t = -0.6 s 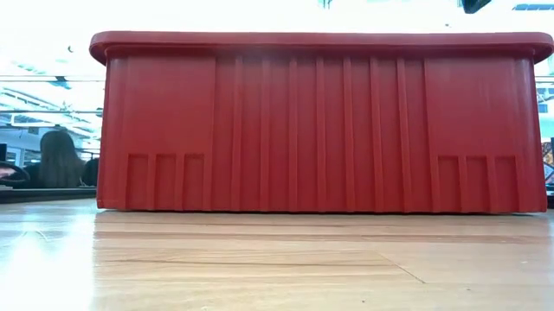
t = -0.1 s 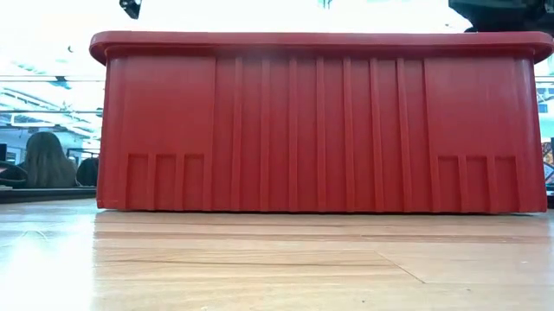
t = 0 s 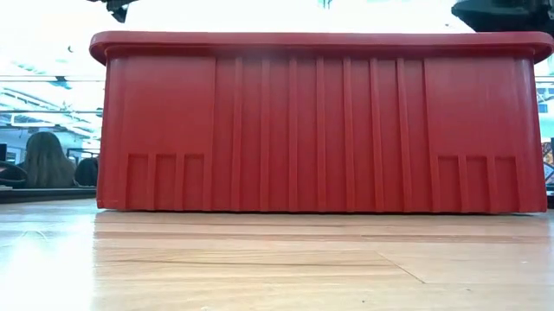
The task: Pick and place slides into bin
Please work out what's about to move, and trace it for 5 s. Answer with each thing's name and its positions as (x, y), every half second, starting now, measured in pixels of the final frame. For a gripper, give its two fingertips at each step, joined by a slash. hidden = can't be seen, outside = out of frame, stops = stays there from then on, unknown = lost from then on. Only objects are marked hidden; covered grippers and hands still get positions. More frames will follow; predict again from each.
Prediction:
robot's left gripper: outside (123, 31)/(123, 31) (120, 45)/(120, 45) (126, 47)/(124, 45) stops
robot's right gripper: outside (442, 20)/(442, 20) (440, 20)/(440, 20) (441, 8)/(441, 8) stops

